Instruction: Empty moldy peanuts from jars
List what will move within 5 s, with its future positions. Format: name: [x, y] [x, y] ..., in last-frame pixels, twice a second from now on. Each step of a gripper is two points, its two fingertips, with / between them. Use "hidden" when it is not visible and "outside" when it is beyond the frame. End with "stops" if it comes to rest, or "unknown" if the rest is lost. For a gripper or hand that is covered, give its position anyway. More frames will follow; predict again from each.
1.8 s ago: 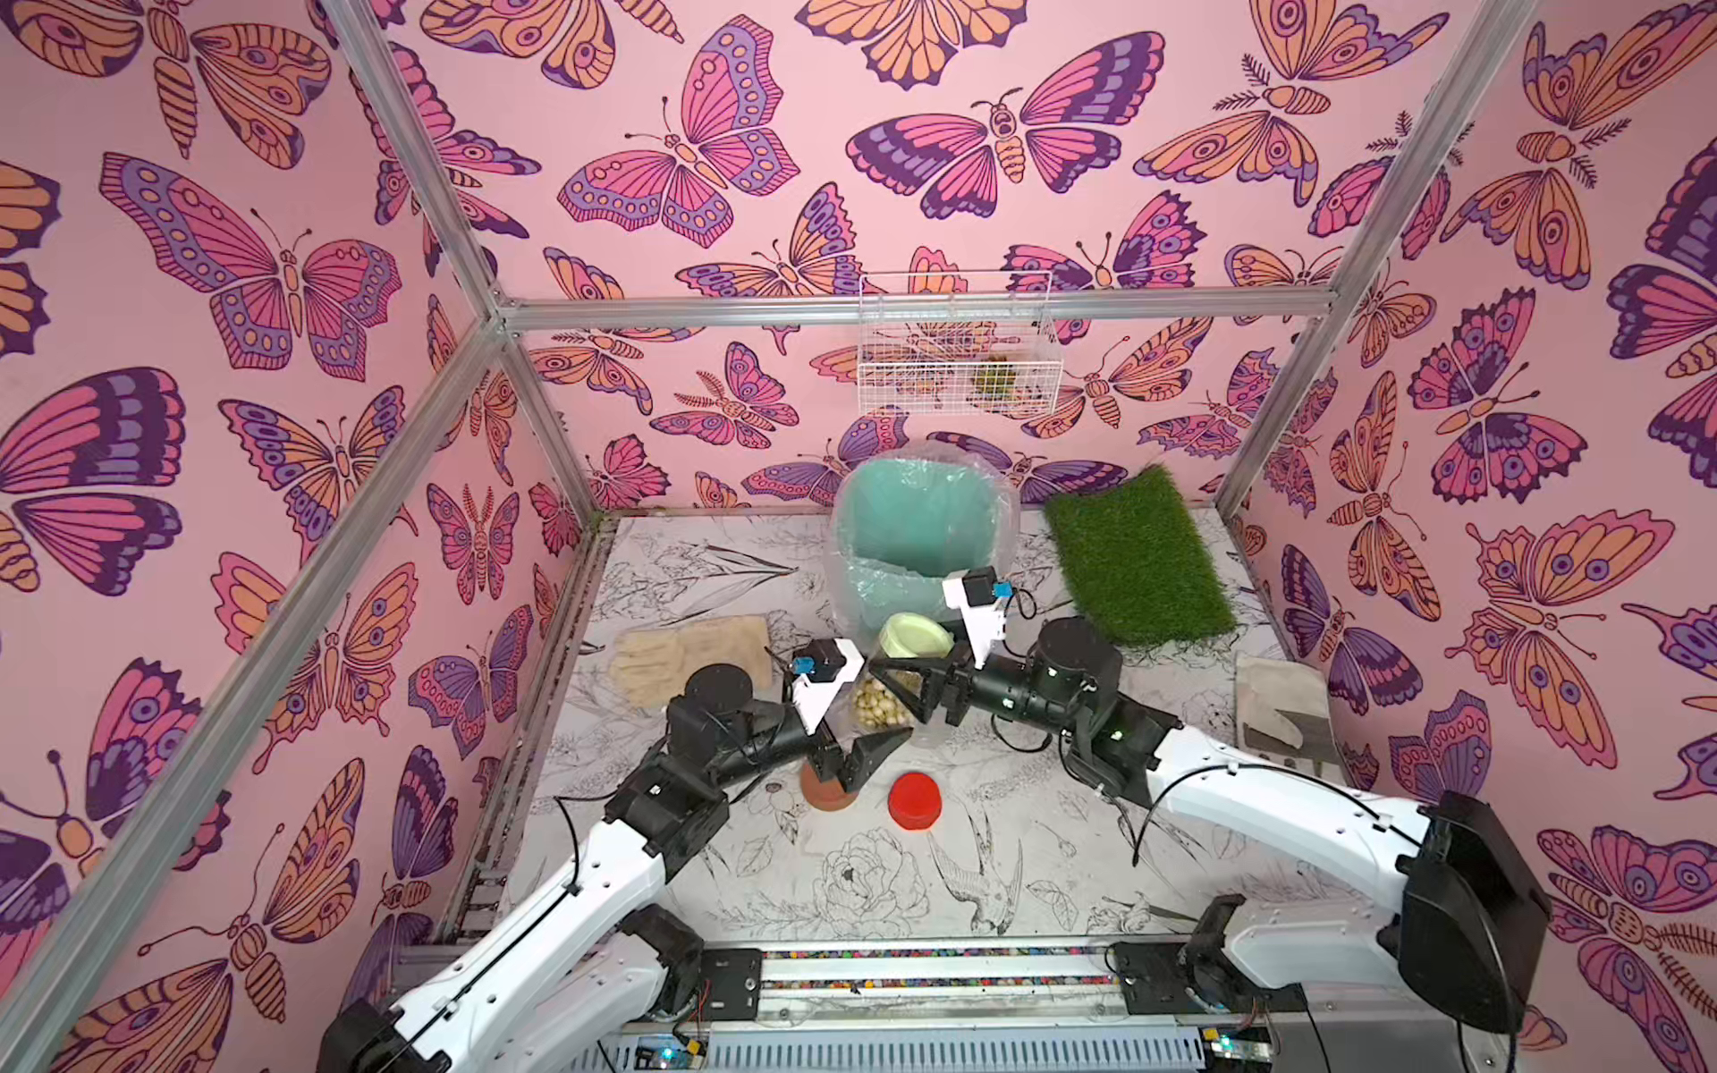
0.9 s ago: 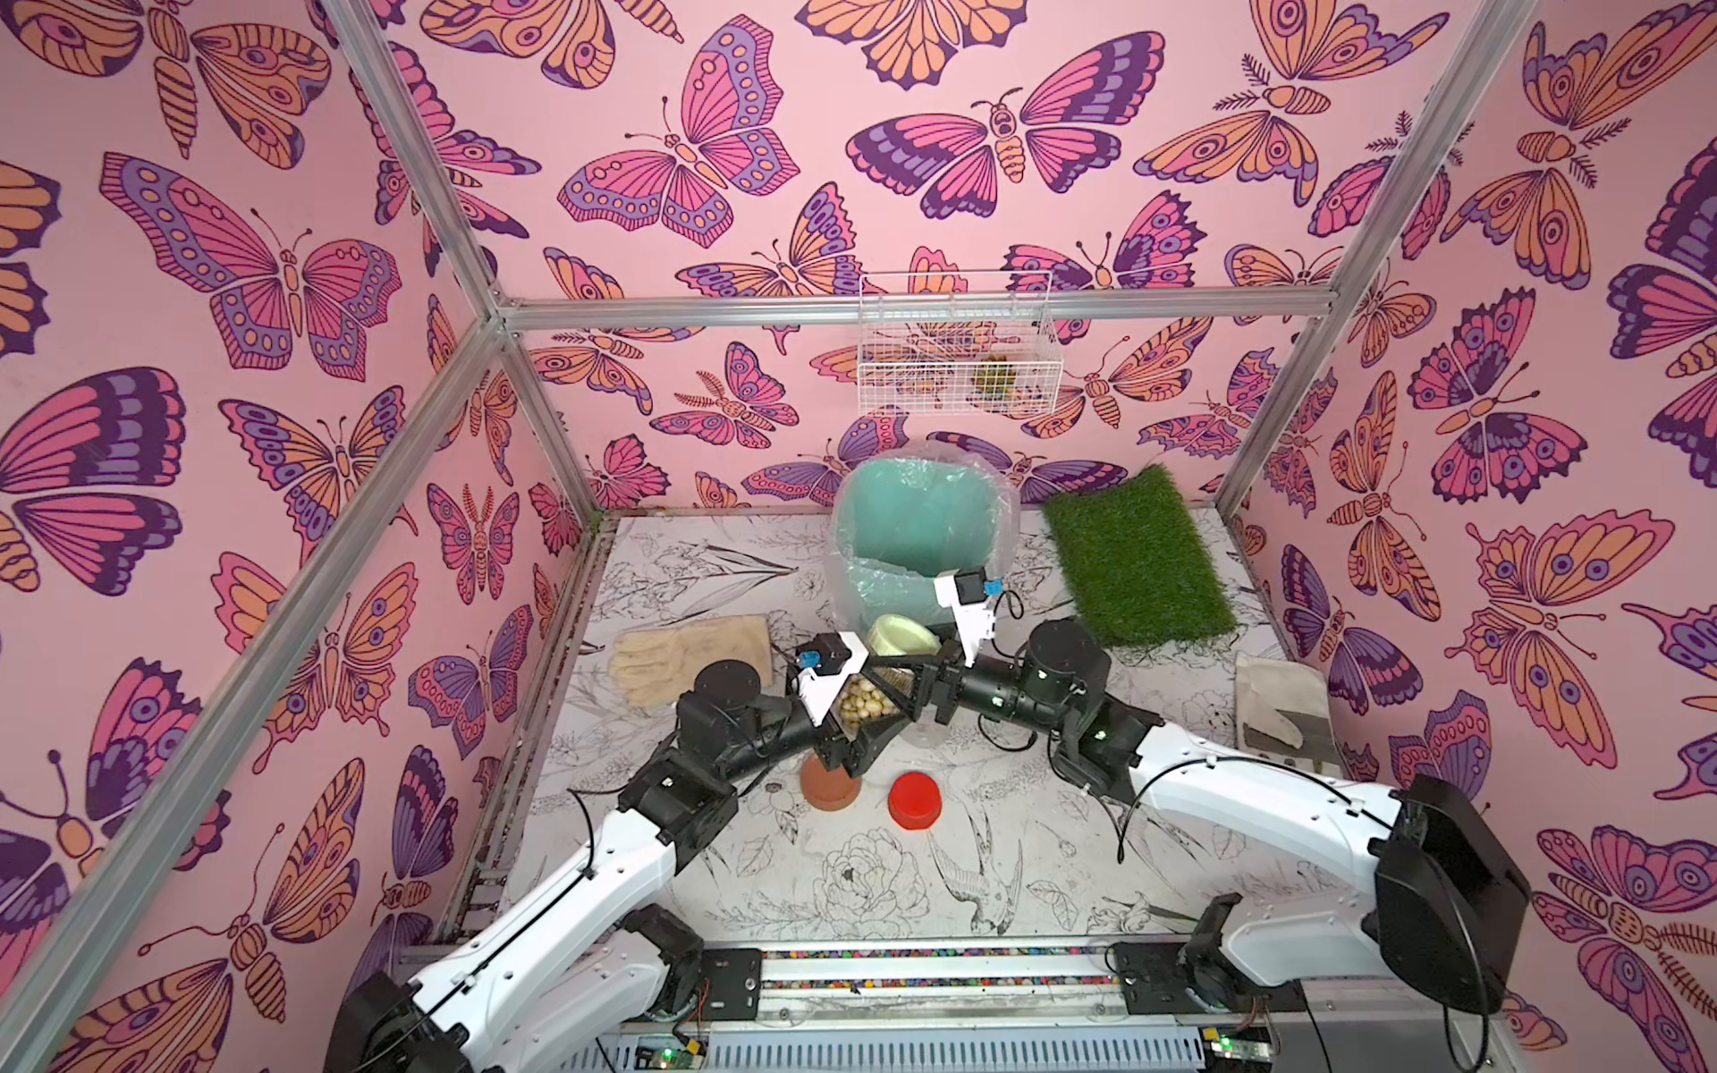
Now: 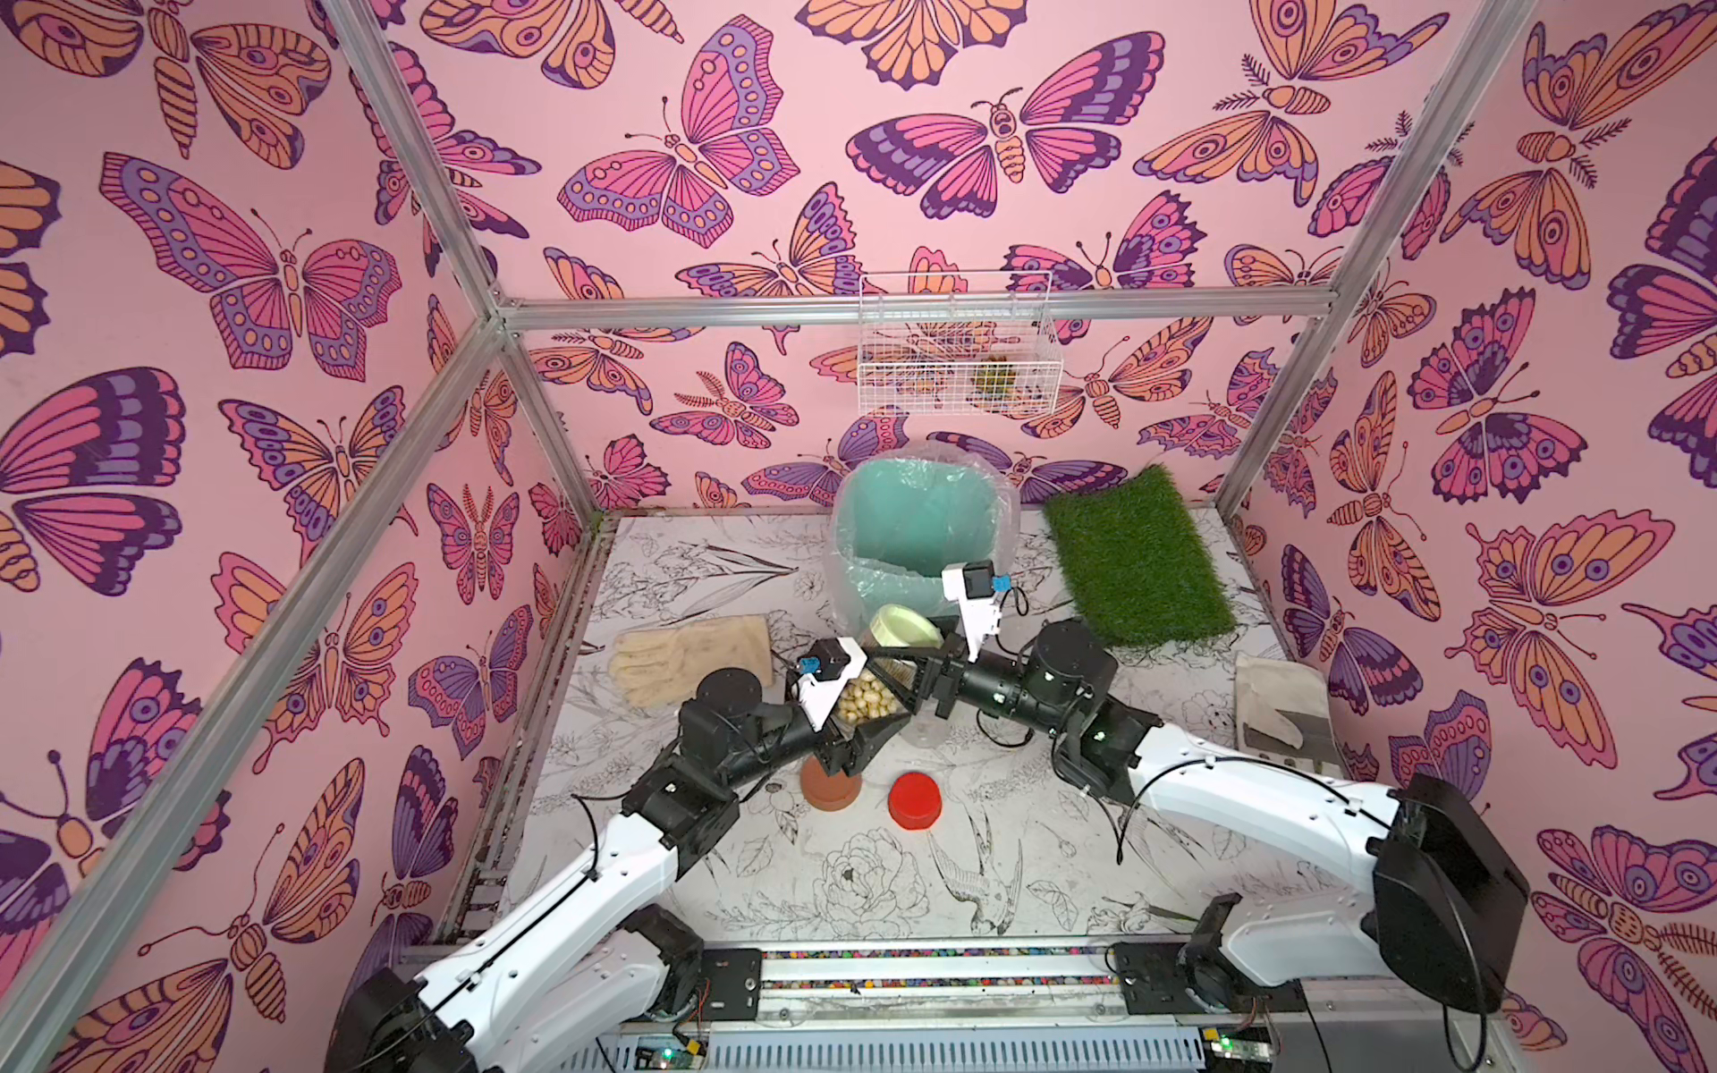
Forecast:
light green lid: [904, 630] [904, 630] [907, 649] [907, 665] [909, 668] stops
robot's left gripper: [869, 663]/[906, 713] [868, 662]/[906, 713] [863, 674]/[901, 725] [864, 682]/[899, 736] [868, 685]/[901, 741] stops
robot's right gripper: [861, 654]/[885, 628] [862, 655]/[885, 629] [890, 635]/[920, 612] [915, 630]/[953, 613] [898, 663]/[932, 653] [893, 671]/[925, 656] [895, 675]/[925, 655] [892, 680]/[924, 657] [893, 682]/[918, 657] [915, 710]/[914, 656] [914, 707]/[906, 642]

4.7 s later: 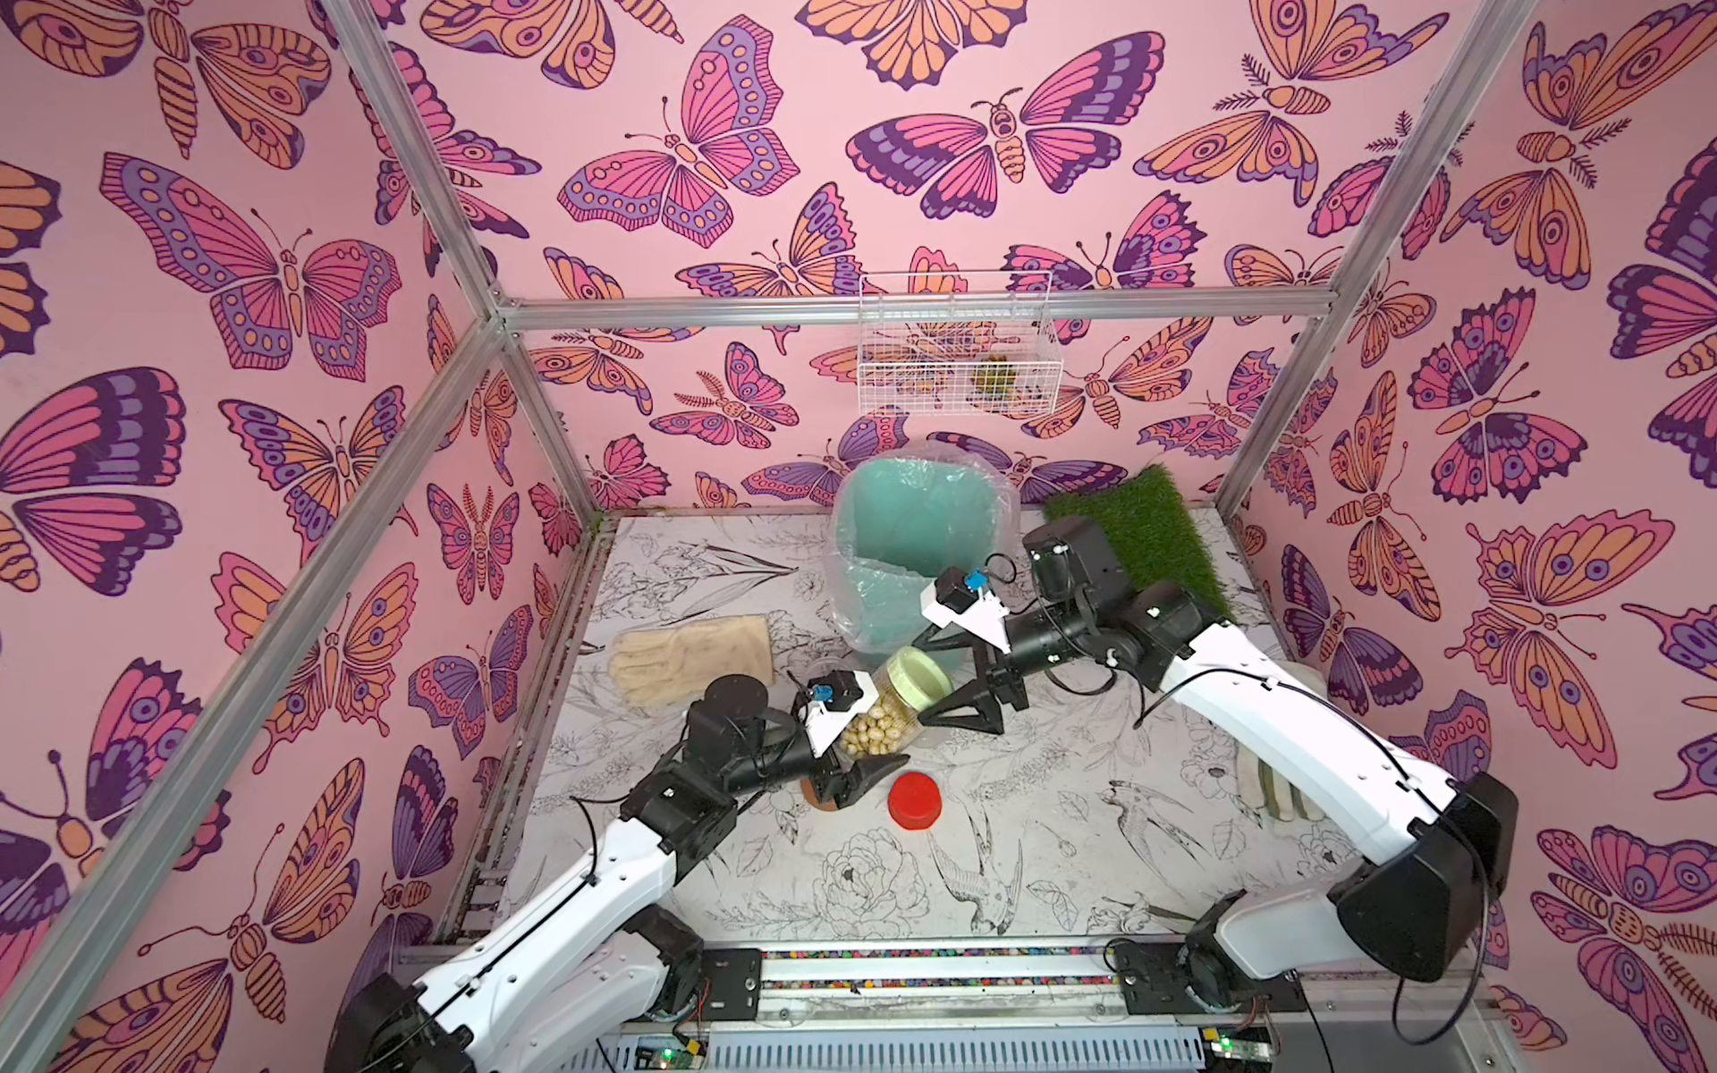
robot's right gripper: [921, 719]/[915, 649] [908, 690]/[909, 638] [912, 661]/[949, 660] [897, 665]/[940, 675] [885, 677]/[929, 683] [892, 682]/[929, 678] stops

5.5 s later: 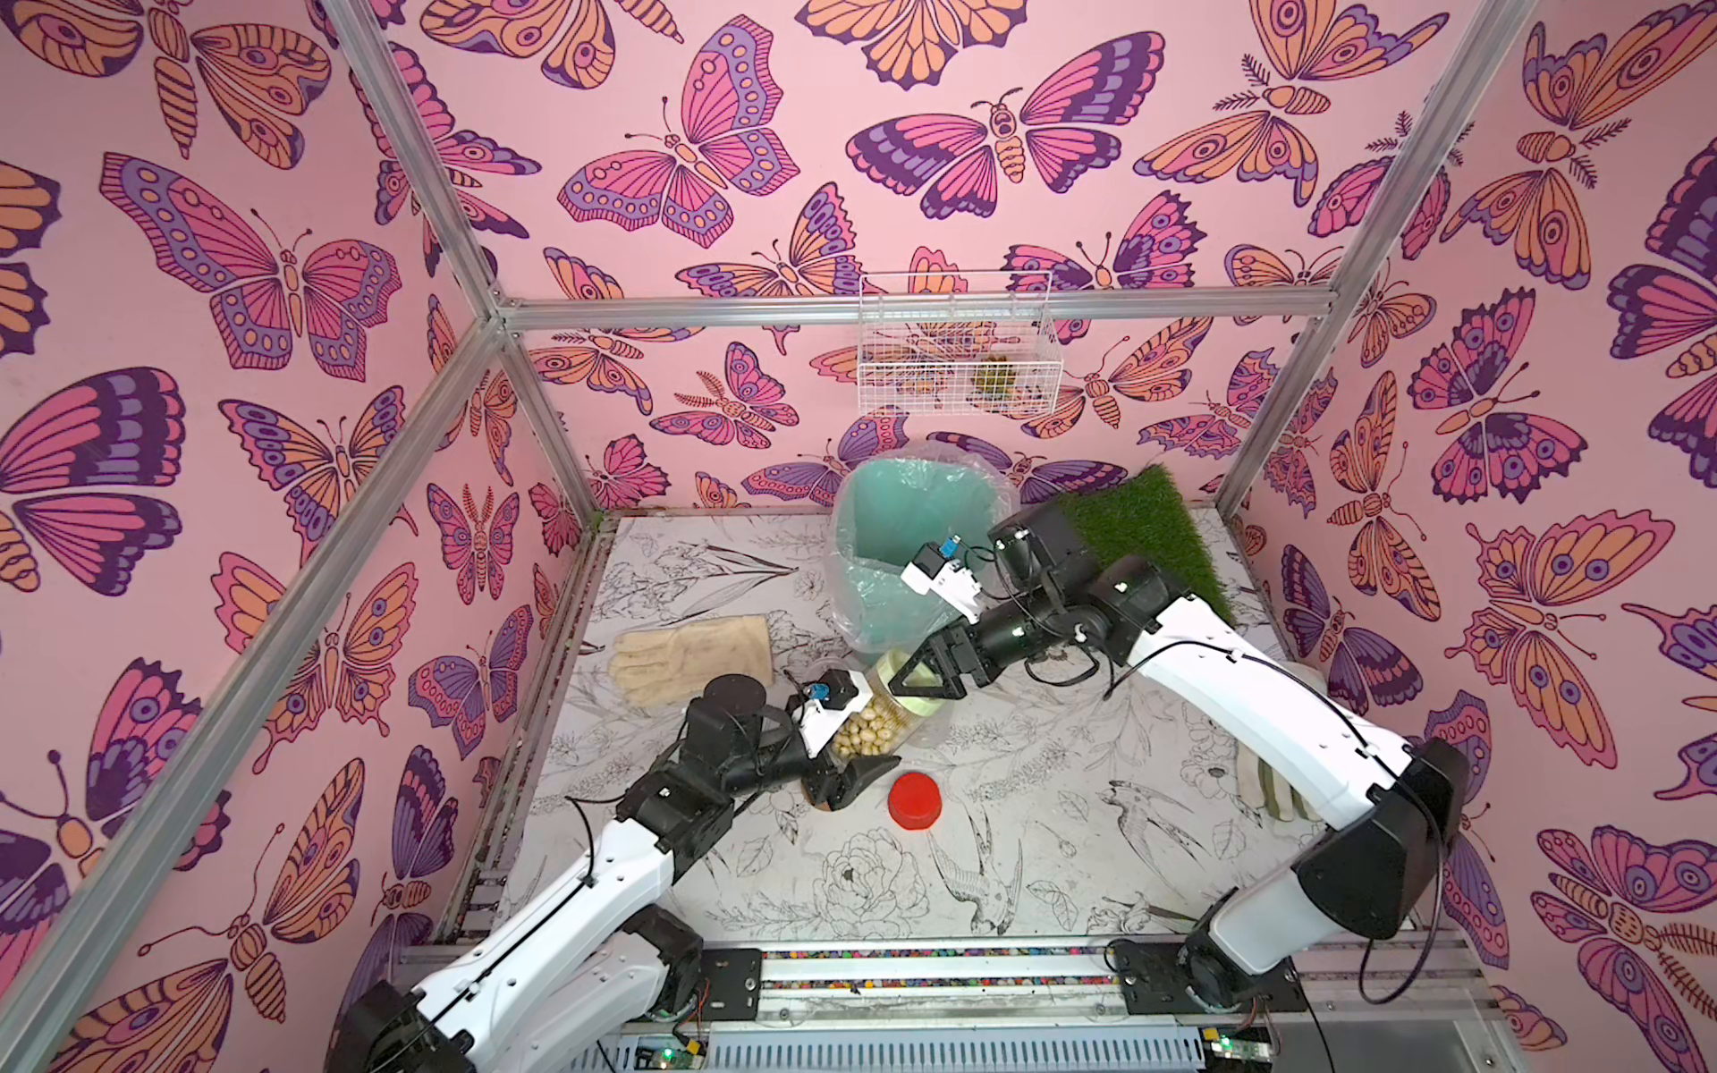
robot's right gripper: [891, 689]/[917, 670] [916, 712]/[921, 667] [938, 729]/[924, 656] [919, 636]/[950, 617] [895, 673]/[942, 680] [882, 680]/[928, 683] [884, 685]/[921, 681] [916, 711]/[918, 665] [924, 711]/[918, 644] [925, 633]/[952, 602] [910, 663]/[960, 672]

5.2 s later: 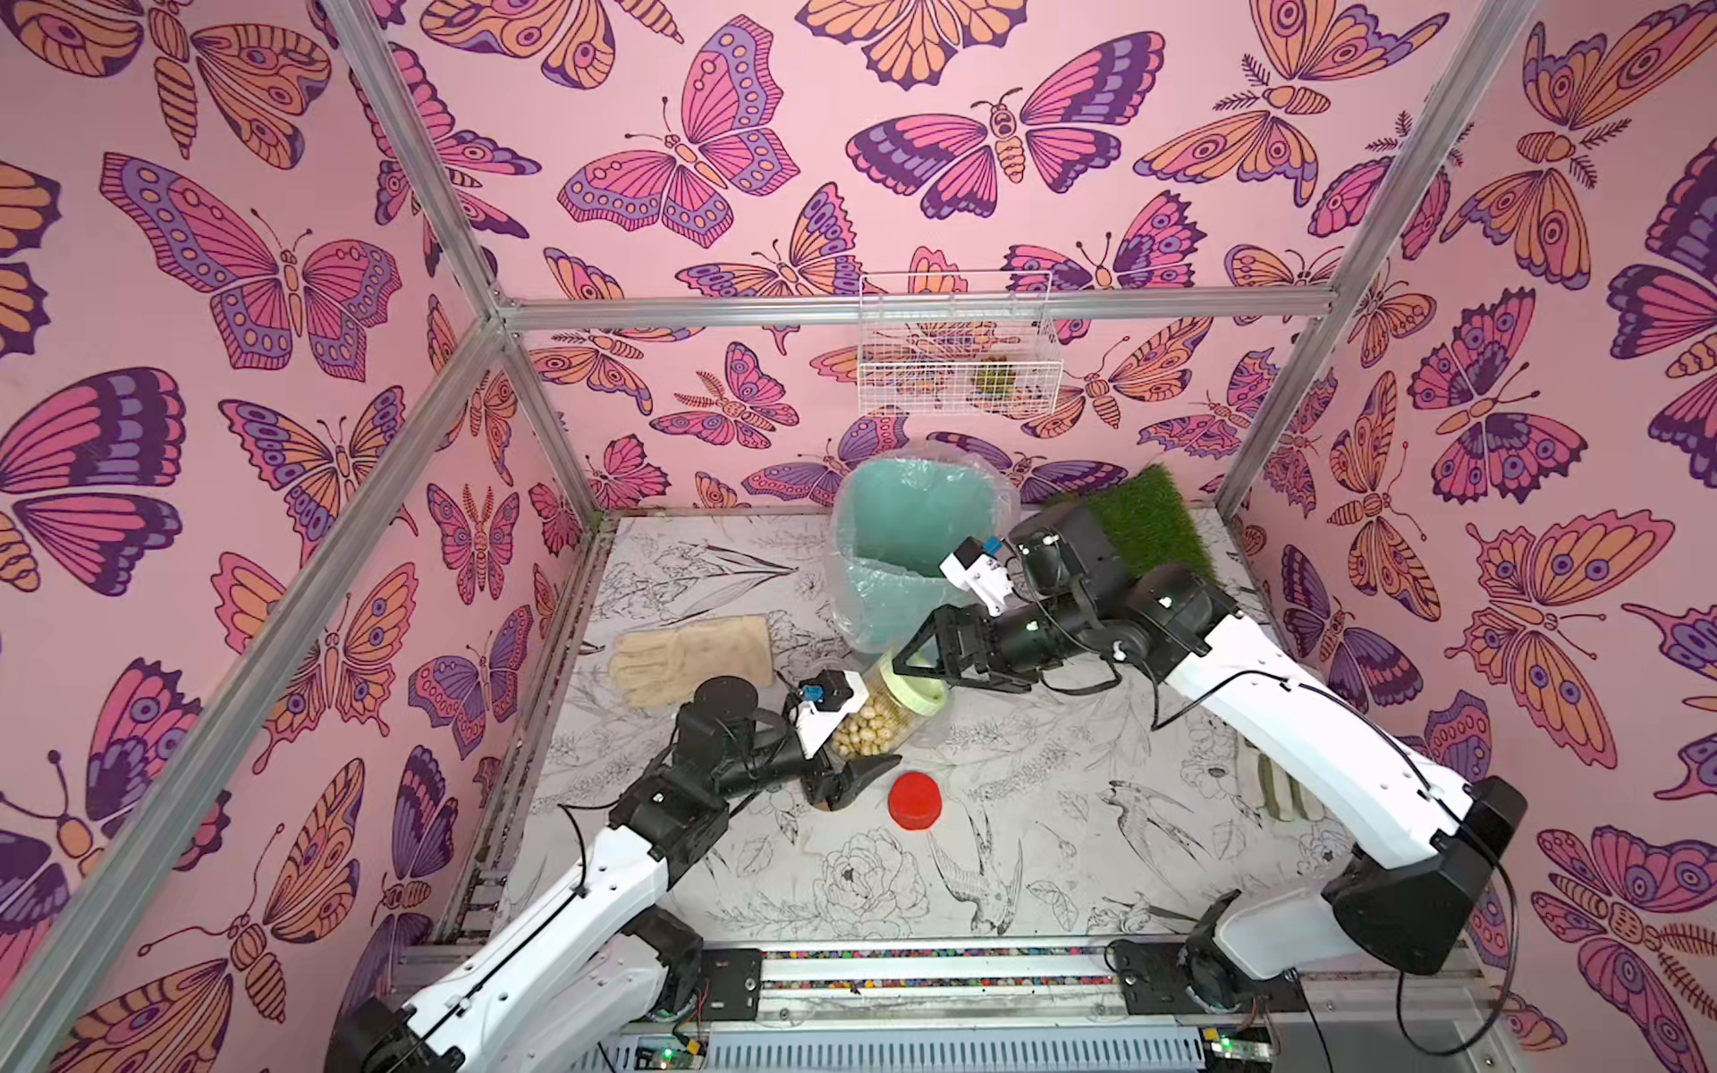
robot's right gripper: [896, 666]/[947, 678] [874, 673]/[927, 684] [881, 679]/[924, 680] [902, 706]/[916, 667] [915, 721]/[908, 661] [912, 679]/[917, 618] [922, 647]/[971, 647] [897, 663]/[952, 684] [878, 656]/[932, 680] [876, 676]/[922, 691] [878, 683]/[917, 687]

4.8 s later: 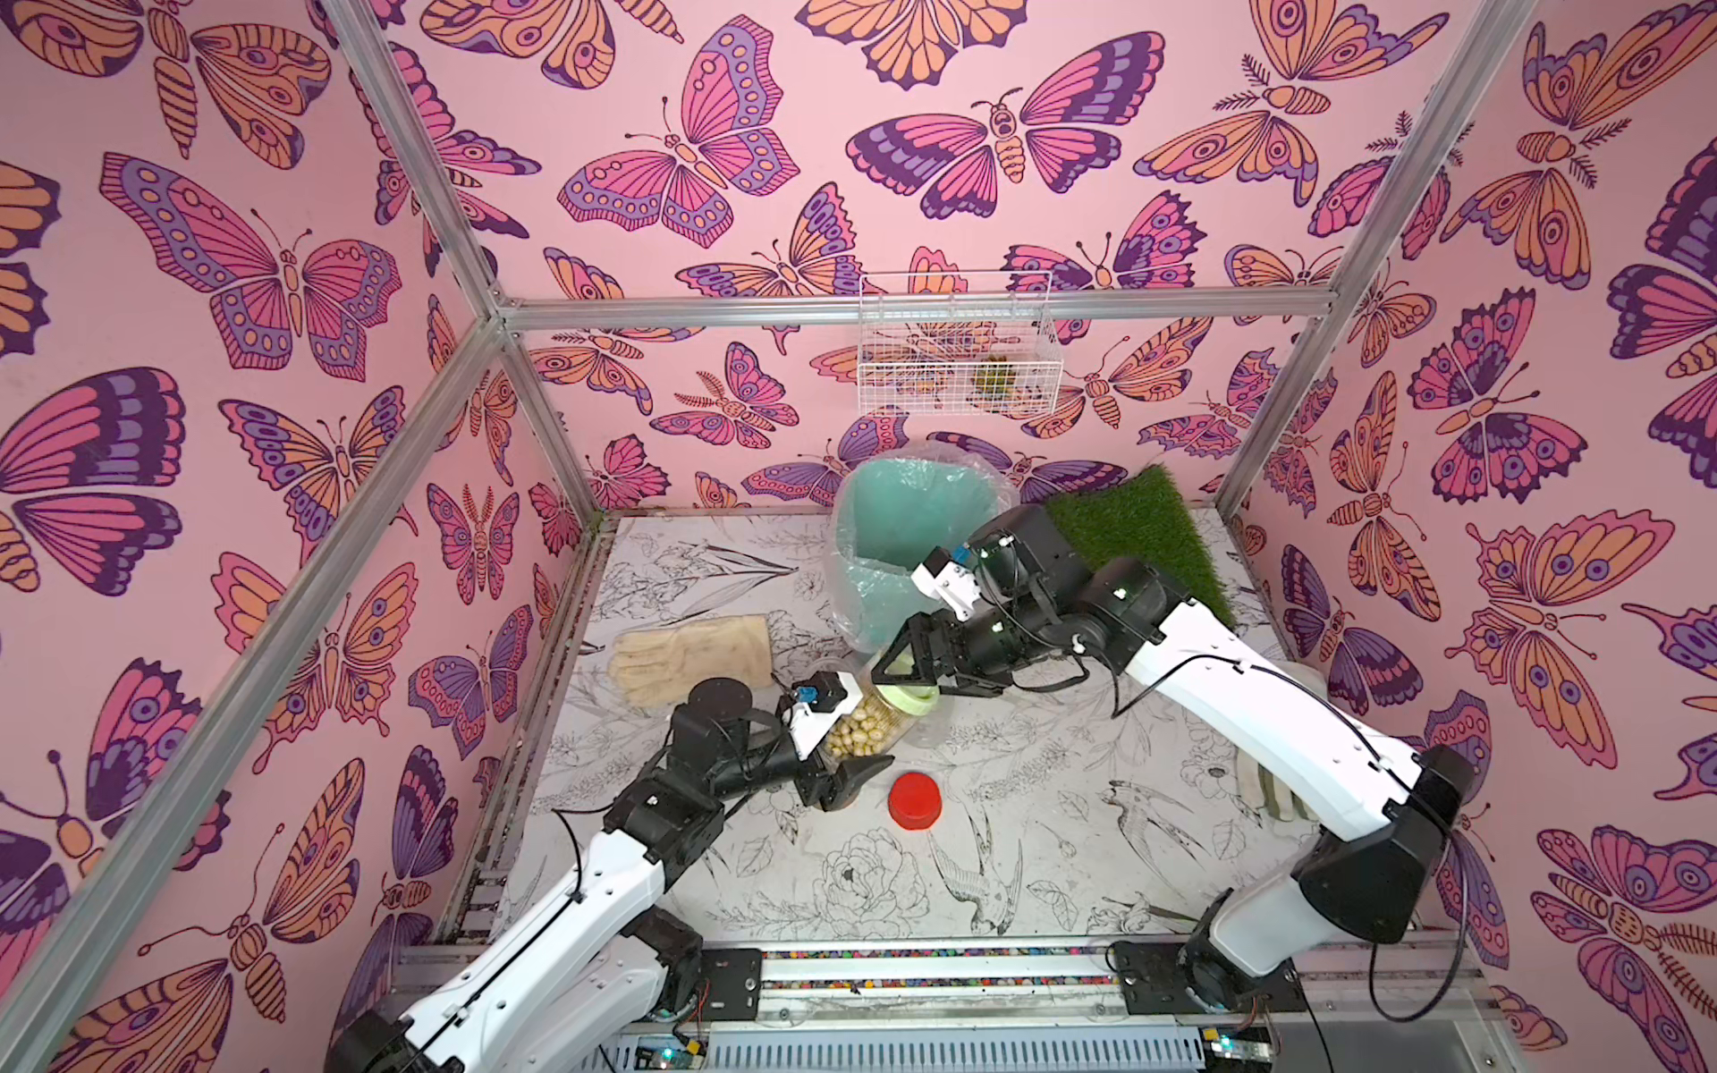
robot's right gripper: [874, 679]/[919, 689] [886, 696]/[910, 678] [917, 722]/[905, 668] [934, 739]/[903, 668] [935, 719]/[917, 634] [925, 622]/[966, 617] [908, 661]/[962, 688] [884, 658]/[936, 688] [877, 668]/[922, 687] [873, 674]/[928, 691] [882, 685]/[928, 696]

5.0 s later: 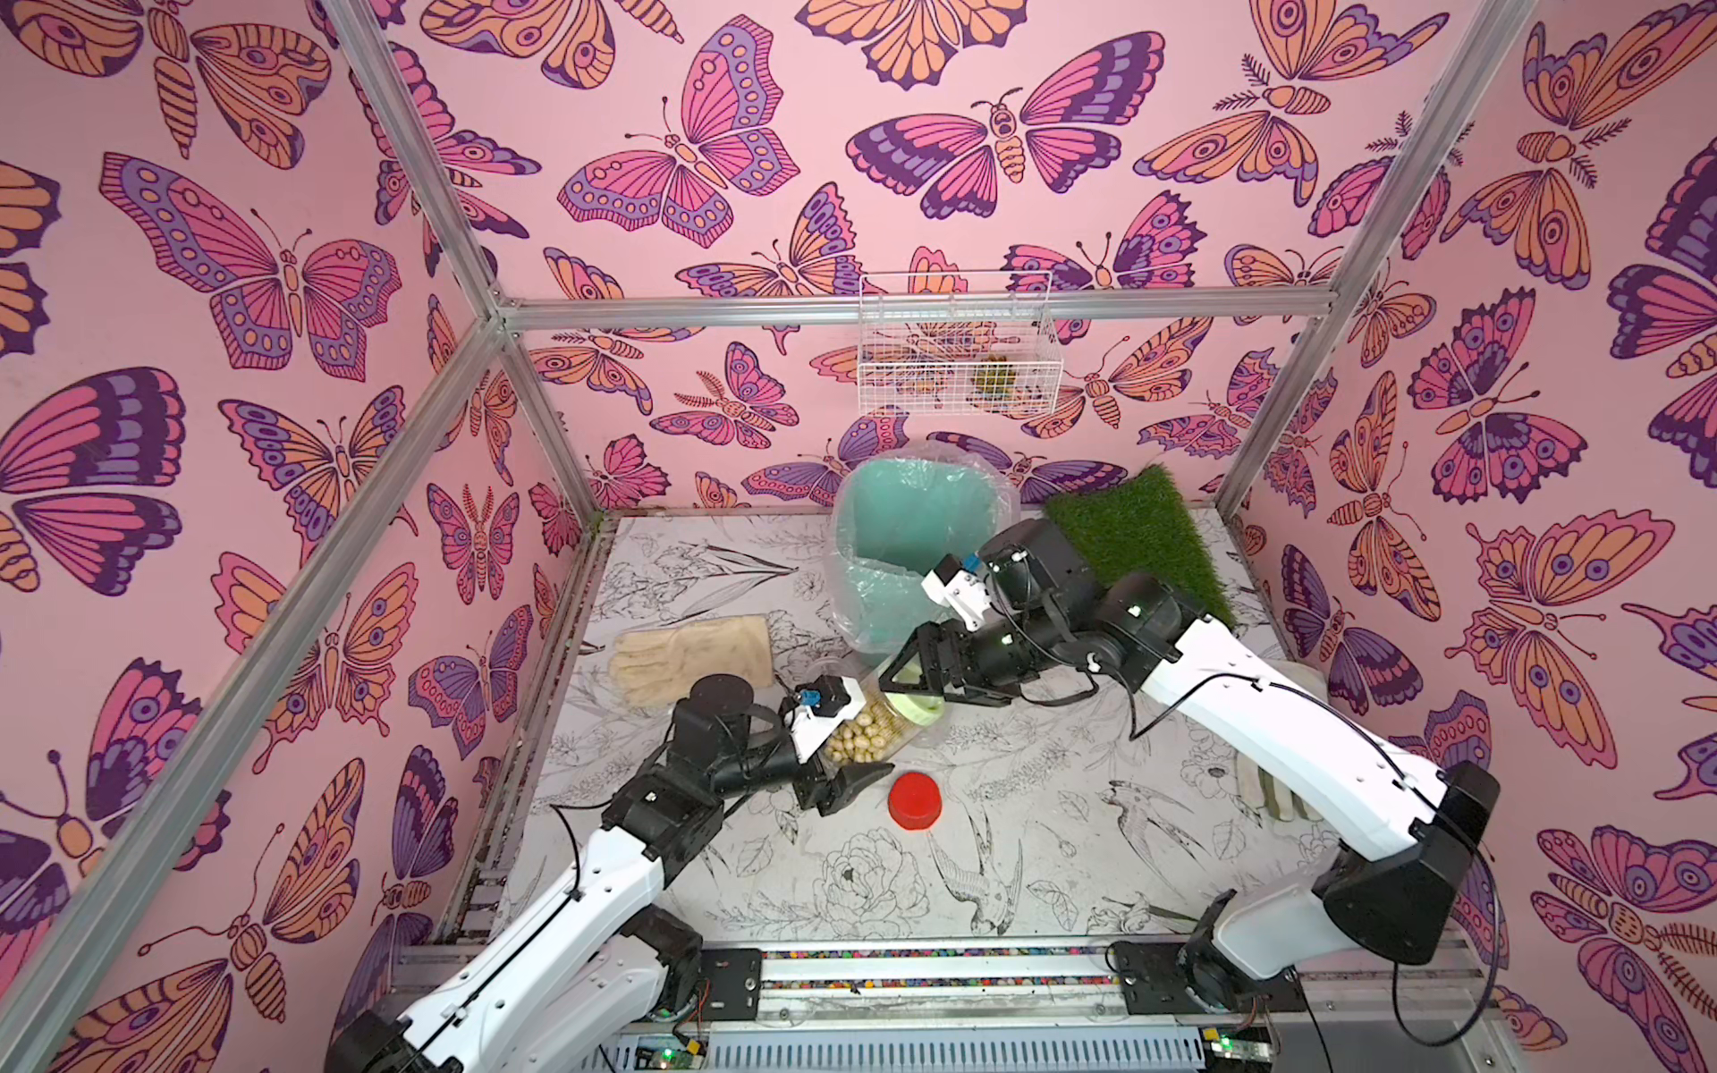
clear jar of peanuts: [877, 722] [875, 719] [872, 716] [869, 714] [868, 706] [867, 698] [867, 687] [869, 660] [859, 613] [847, 560] [842, 534]
light green lid: [909, 692] [931, 684] [952, 676] [974, 668] hidden hidden hidden [1022, 815] stops
robot's left gripper: [863, 704]/[890, 763] [866, 705]/[893, 764] [871, 712]/[894, 772] [860, 697]/[888, 756] [855, 678]/[888, 735] [852, 678]/[886, 733] [848, 678]/[883, 732] [846, 653]/[883, 705] [824, 595]/[865, 647] [811, 547]/[848, 600] [817, 513]/[843, 571]
robot's right gripper: [882, 685]/[928, 695] [905, 705]/[919, 670] [947, 729]/[928, 658] [965, 709]/[970, 640] [1028, 740]/[1083, 715] [1011, 800]/[1068, 787] [999, 819]/[1054, 808] [992, 811]/[1058, 798] [992, 707]/[1057, 696] [1005, 629]/[1066, 623] [998, 624]/[1058, 615]

